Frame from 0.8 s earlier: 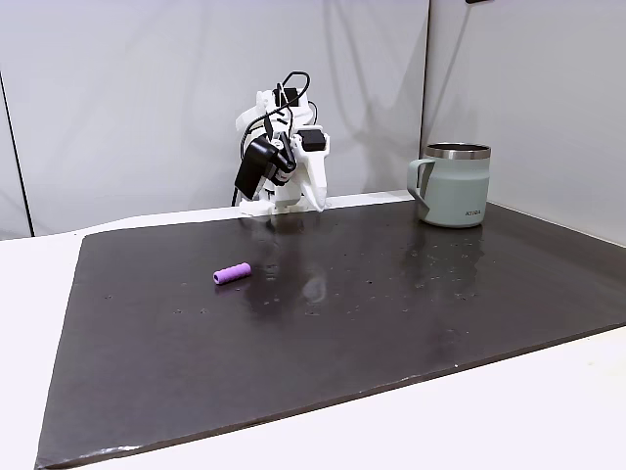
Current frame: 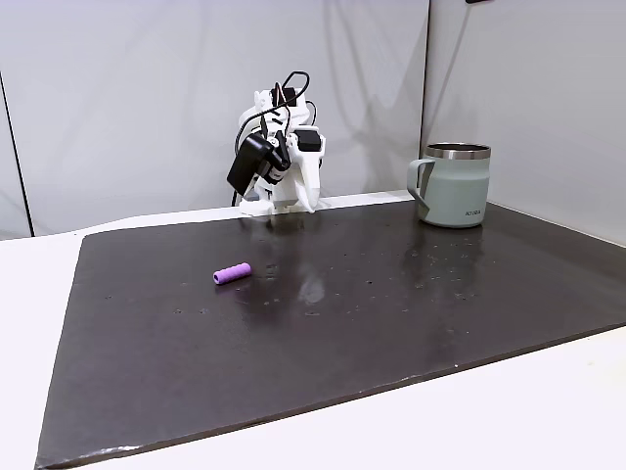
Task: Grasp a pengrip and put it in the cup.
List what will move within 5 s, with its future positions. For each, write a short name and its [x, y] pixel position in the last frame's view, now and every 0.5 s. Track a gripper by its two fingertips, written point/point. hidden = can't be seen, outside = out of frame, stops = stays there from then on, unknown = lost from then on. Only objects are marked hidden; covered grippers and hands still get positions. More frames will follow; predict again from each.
purple pen grip: [232, 273] [232, 273] [232, 273] [232, 273] [232, 273] [232, 273] [232, 273] [229, 272] [222, 269] [267, 212] [323, 165]
white robot gripper: [310, 211]/[313, 212] [289, 218]/[295, 219] [269, 225]/[277, 225] [248, 234]/[257, 233] [230, 250]/[241, 252] [215, 263]/[226, 266] [221, 263]/[233, 268] [227, 266]/[241, 275] [225, 265]/[234, 272] [272, 210]/[278, 214] [327, 163]/[332, 166]

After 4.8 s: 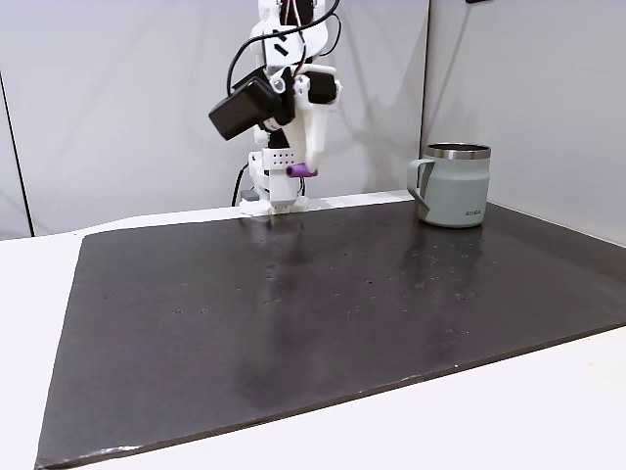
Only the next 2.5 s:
purple pen grip: [302, 170] [354, 156] [407, 142] [459, 127] [458, 150] hidden
white robot gripper: [308, 168]/[312, 172] [356, 156]/[363, 157] [404, 143]/[414, 141] [452, 130]/[466, 125] [450, 129]/[476, 121] [450, 129]/[484, 119]

